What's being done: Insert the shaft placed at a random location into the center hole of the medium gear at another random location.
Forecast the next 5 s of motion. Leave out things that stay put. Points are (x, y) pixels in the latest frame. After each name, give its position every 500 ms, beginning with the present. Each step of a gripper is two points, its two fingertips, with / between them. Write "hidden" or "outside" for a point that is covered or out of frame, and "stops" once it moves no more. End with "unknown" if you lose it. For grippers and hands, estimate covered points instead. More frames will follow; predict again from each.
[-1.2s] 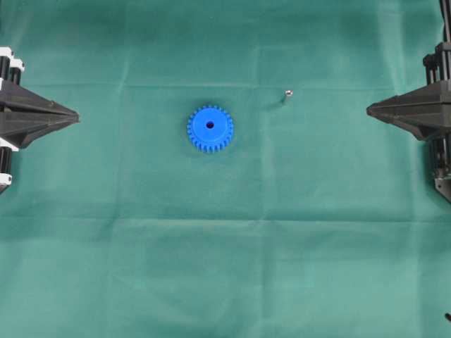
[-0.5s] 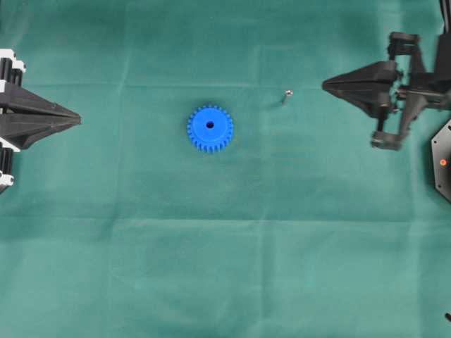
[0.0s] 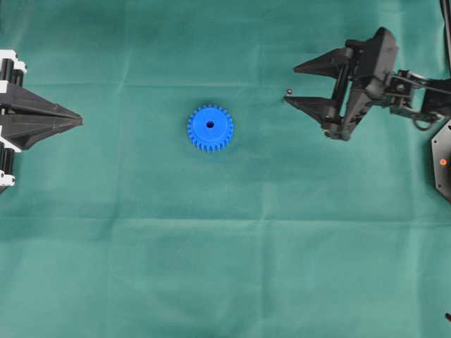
small metal shaft: (287, 97) (287, 97) (287, 97) (287, 96) (287, 90) (288, 83) (278, 89) (237, 107) (215, 113) (209, 116) (208, 118)
robot's right gripper: (282, 101)/(292, 66) (272, 106)/(282, 73) (275, 96)/(279, 82) (277, 91)/(278, 87) (277, 82)/(279, 77) (279, 75)/(280, 70) (266, 83)/(268, 78) (224, 102)/(225, 96) (195, 111)/(196, 105) (193, 112)/(194, 107) (194, 117)/(195, 112)

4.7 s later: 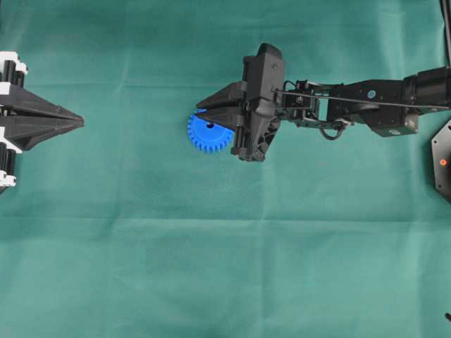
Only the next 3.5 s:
robot's right gripper: (193, 113)/(194, 108) (193, 117)/(193, 112) (194, 119)/(195, 113) (196, 123)/(196, 118) (196, 124)/(197, 119) (196, 124)/(197, 119) (194, 133)/(198, 105) (195, 128)/(199, 99)

